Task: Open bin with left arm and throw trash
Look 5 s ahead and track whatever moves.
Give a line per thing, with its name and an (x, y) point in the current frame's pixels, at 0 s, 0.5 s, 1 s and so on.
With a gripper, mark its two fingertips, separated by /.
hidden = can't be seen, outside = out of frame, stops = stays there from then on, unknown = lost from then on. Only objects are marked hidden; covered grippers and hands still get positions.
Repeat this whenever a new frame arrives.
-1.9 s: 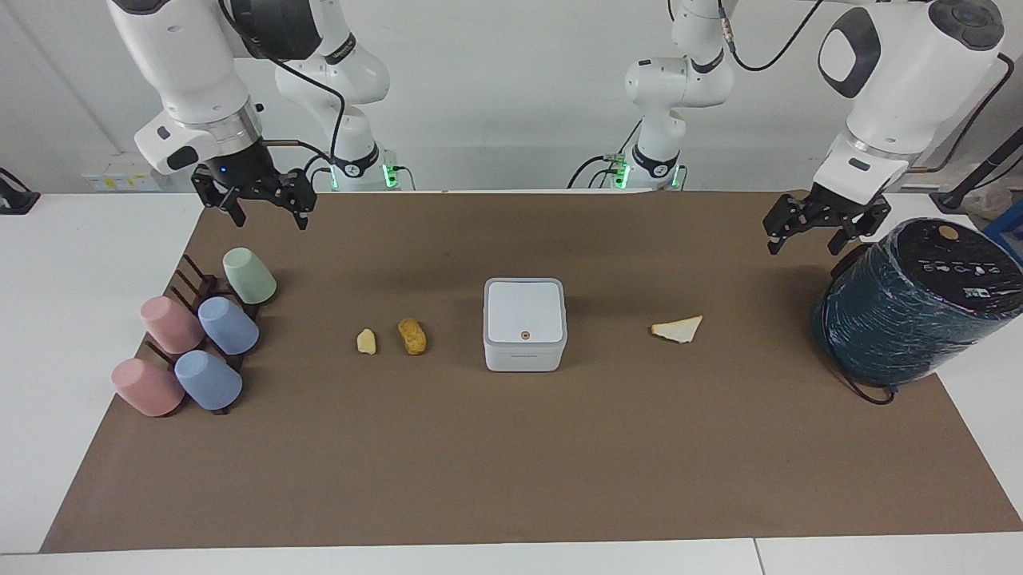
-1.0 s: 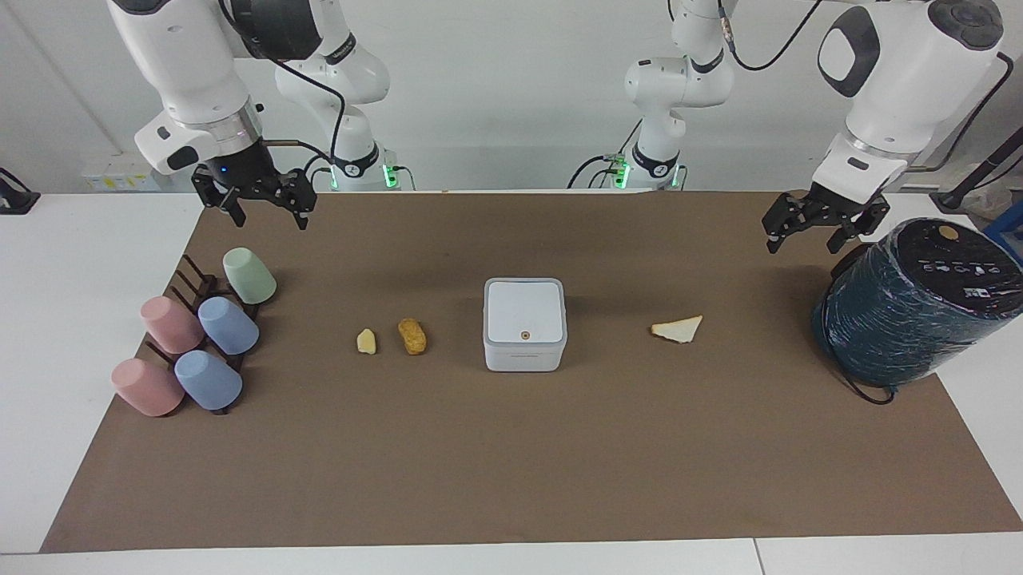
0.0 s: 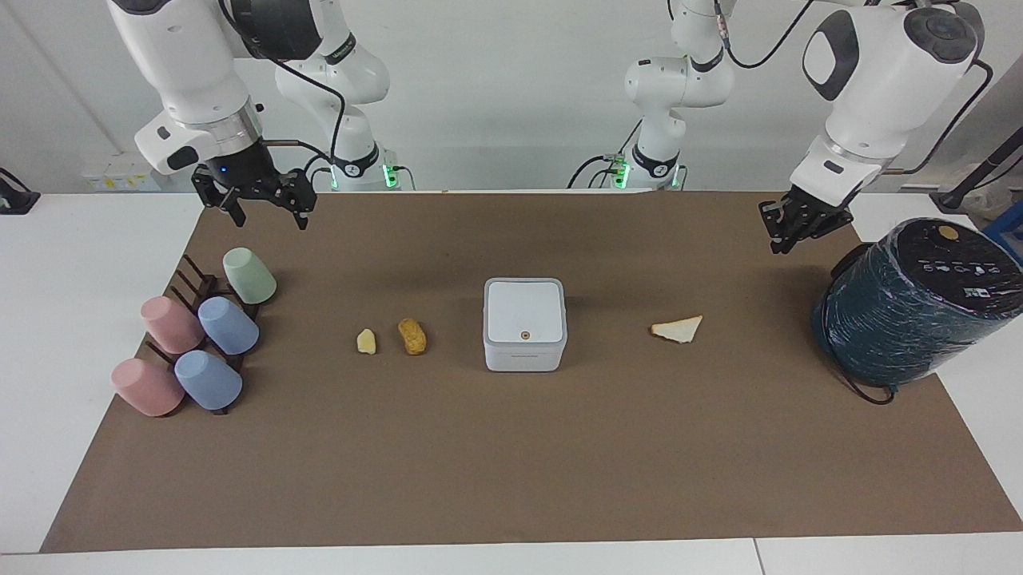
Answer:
robot's left gripper: (776, 250)/(786, 250) (745, 249)/(746, 249) (640, 276)/(640, 276) (561, 317)/(562, 317) (529, 334)/(530, 334) (531, 324)/(532, 324) (622, 304)/(623, 304) (699, 321)/(707, 320) (694, 324)/(738, 325) (696, 317)/(741, 332) (692, 313)/(729, 335)
robot's right gripper: (244, 222)/(302, 225) (244, 222)/(302, 225) (244, 222)/(302, 225) (245, 222)/(303, 225) (244, 222)/(302, 225) (244, 222)/(302, 225) (244, 222)/(302, 225) (258, 251)/(314, 253) (287, 283)/(338, 284) (327, 325)/(373, 322) (340, 340)/(378, 337)

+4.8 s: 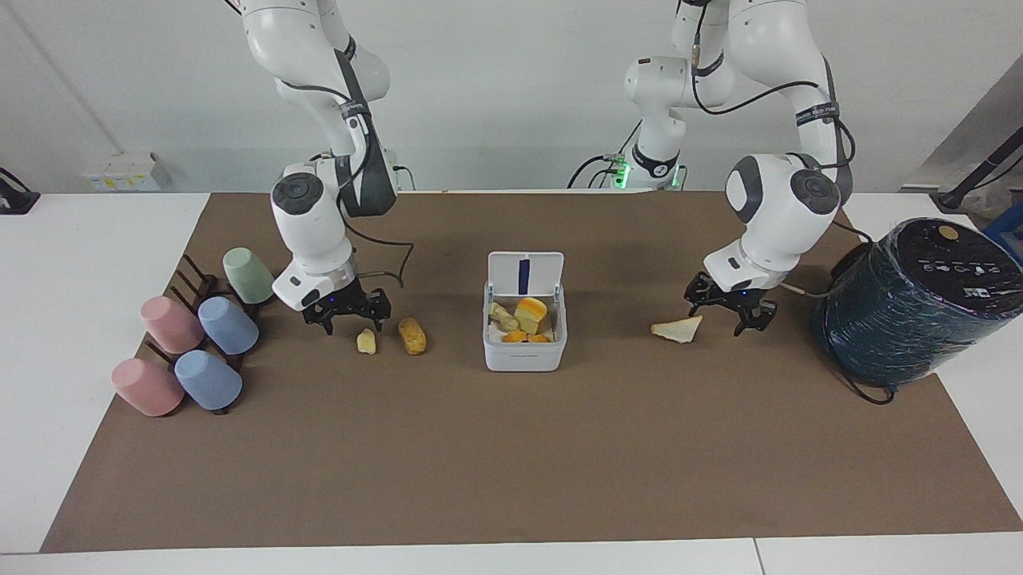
small pale yellow food scrap: (366, 342) (363, 343) (400, 331) (470, 312) (498, 309) stops
golden brown nugget: (412, 335) (412, 335) (412, 335) (412, 335) (412, 335) (412, 335) (412, 335) (413, 336) (414, 337) (417, 335) (459, 323)
cream wedge of peel: (678, 329) (678, 329) (676, 328) (675, 327) (692, 325) (717, 319) (681, 310) (611, 308) (534, 309) (535, 320) (543, 327)
robot's left gripper: (694, 314)/(734, 335) (681, 311)/(714, 334) (674, 316)/(698, 334) (684, 324)/(692, 330) (702, 322)/(707, 326) (733, 310)/(739, 314) (661, 297)/(668, 298) (578, 299)/(584, 298) (531, 298)/(538, 298) (518, 295)/(551, 293) (566, 282)/(603, 275)
robot's right gripper: (335, 336)/(379, 333) (354, 343)/(368, 342) (382, 329)/(386, 328) (485, 307)/(489, 306) (494, 300)/(511, 298) (479, 299)/(522, 293) (408, 326)/(454, 317) (393, 336)/(431, 322) (403, 336)/(420, 329) (410, 331)/(429, 326) (454, 318)/(474, 314)

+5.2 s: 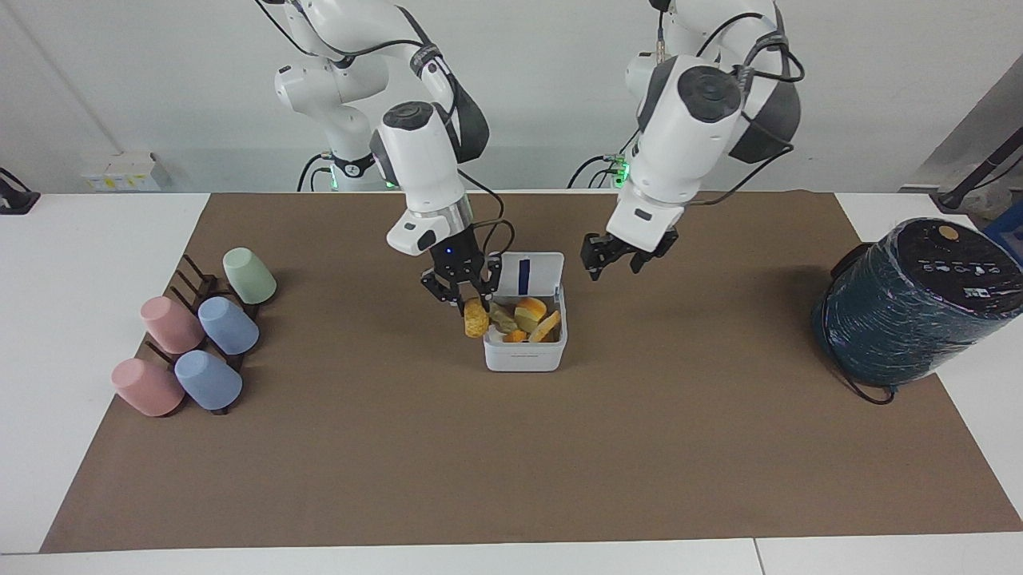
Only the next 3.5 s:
golden brown nugget: (475, 318) (513, 312) (508, 327) stops
robot's left gripper: (616, 276)/(654, 269) (747, 253)/(787, 251) (783, 223)/(831, 222) (777, 228)/(833, 228) stops
robot's right gripper: (476, 310)/(496, 307) (495, 299)/(528, 293) (454, 293)/(503, 288) (324, 259)/(377, 259) (270, 224)/(328, 229) (262, 221)/(320, 224) stops

